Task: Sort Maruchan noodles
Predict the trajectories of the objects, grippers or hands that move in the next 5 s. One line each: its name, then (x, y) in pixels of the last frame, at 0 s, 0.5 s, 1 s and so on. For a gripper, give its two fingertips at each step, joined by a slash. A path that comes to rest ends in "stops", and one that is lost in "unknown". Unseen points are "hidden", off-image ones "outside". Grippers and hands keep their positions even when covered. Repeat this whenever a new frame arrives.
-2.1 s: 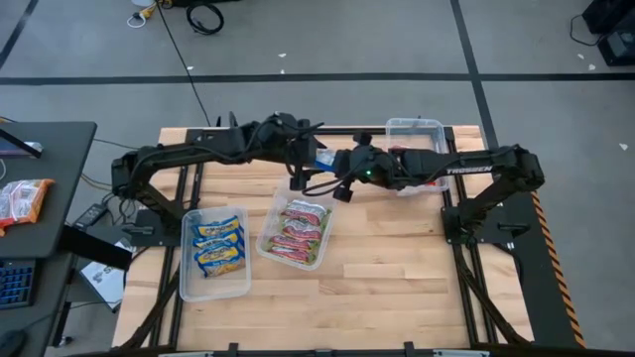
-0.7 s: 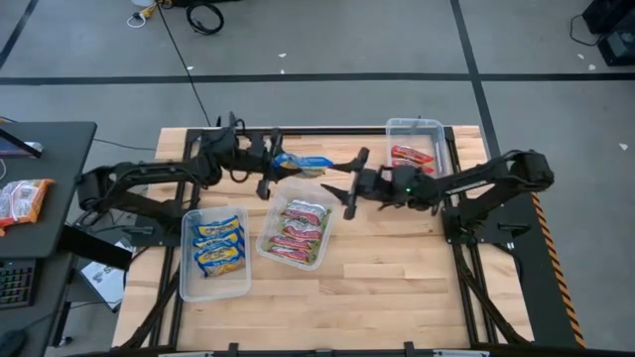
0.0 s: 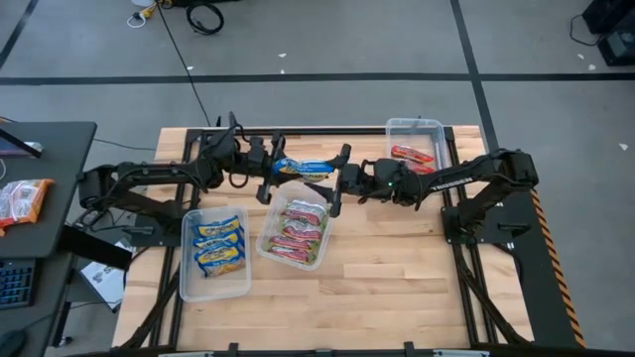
blue and yellow snack packet: (303, 170) (303, 167) (303, 166) (301, 175) (252, 227) (223, 257) (216, 267) (212, 283) (207, 308) (204, 321) (203, 322)
clear bin of blue packets: (215, 254) (215, 254) (215, 254) (215, 254) (215, 254) (215, 254) (214, 255) (208, 266) (200, 288) (197, 298) (197, 298)
robot's left gripper: (305, 168)/(304, 174) (303, 157)/(301, 174) (305, 153)/(306, 175) (301, 161)/(300, 169) (242, 216)/(241, 224) (206, 262)/(208, 269) (220, 271)/(222, 278) (210, 294)/(212, 302) (187, 326)/(192, 341) (207, 291)/(208, 308) (241, 227)/(244, 243)
robot's right gripper: (304, 184)/(307, 165) (313, 171)/(314, 166) (313, 172)/(314, 167) (307, 183)/(308, 172) (313, 190)/(315, 172) (316, 211)/(318, 195) (337, 279)/(334, 263) (344, 290)/(343, 273) (343, 287)/(341, 269) (338, 272)/(338, 256) (317, 308)/(315, 293)

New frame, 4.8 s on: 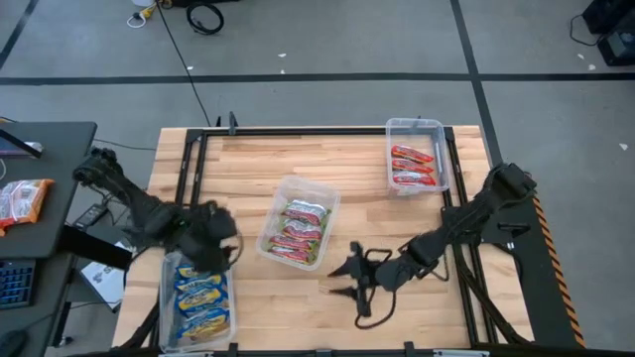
robot's left gripper: (234, 232)/(238, 249) (258, 232)/(259, 248) (261, 250)/(259, 266) (267, 254)/(263, 266) (269, 200)/(269, 200) (228, 188)/(228, 188) (220, 176)/(220, 178) (211, 203)/(210, 205) (221, 200)/(220, 202) (217, 207)/(216, 209) (220, 208)/(219, 210)
robot's right gripper: (330, 289)/(330, 274) (302, 306)/(302, 291) (317, 274)/(320, 260) (322, 292)/(320, 280) (333, 216)/(333, 215) (383, 207)/(383, 207) (388, 205)/(388, 205) (401, 203)/(401, 203) (404, 216)/(404, 216) (398, 216)/(398, 214) (398, 215)/(398, 213)

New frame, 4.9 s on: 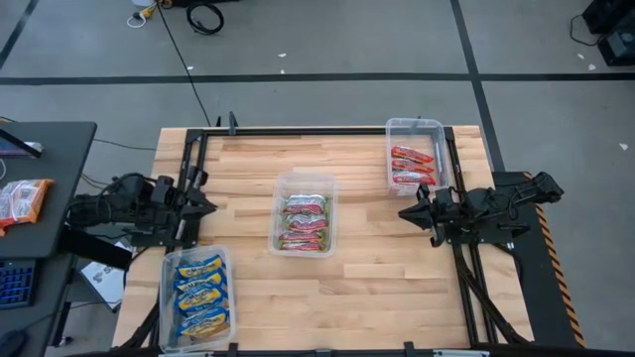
robot's left gripper: (218, 207)/(217, 210) (224, 199)/(223, 201) (233, 203)/(233, 205) (240, 205)/(240, 207) (240, 208)/(240, 211) (244, 211)/(243, 213) (247, 216)/(246, 218) (247, 216)/(246, 218) (247, 215)/(246, 217) (247, 208)/(247, 210) (246, 199)/(246, 201)
robot's right gripper: (398, 215)/(398, 213) (399, 208)/(398, 206) (395, 202)/(395, 200) (396, 209)/(396, 207) (394, 202)/(394, 200) (394, 203)/(394, 201) (394, 198)/(394, 196) (394, 198)/(394, 196) (394, 198)/(394, 196) (395, 190)/(395, 188) (395, 190)/(395, 188)

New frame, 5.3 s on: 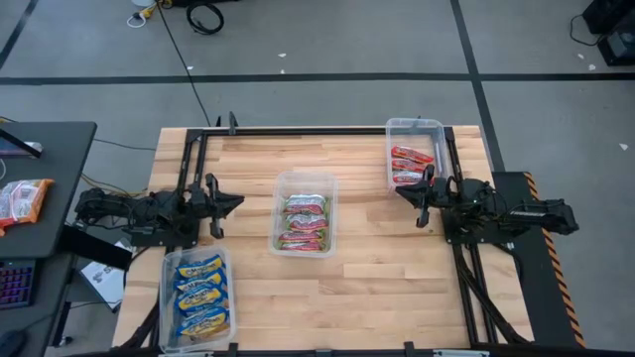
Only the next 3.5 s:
robot's left gripper: (245, 198)/(245, 200) (245, 202)/(245, 204) (245, 204)/(246, 205) (241, 214)/(241, 216) stops

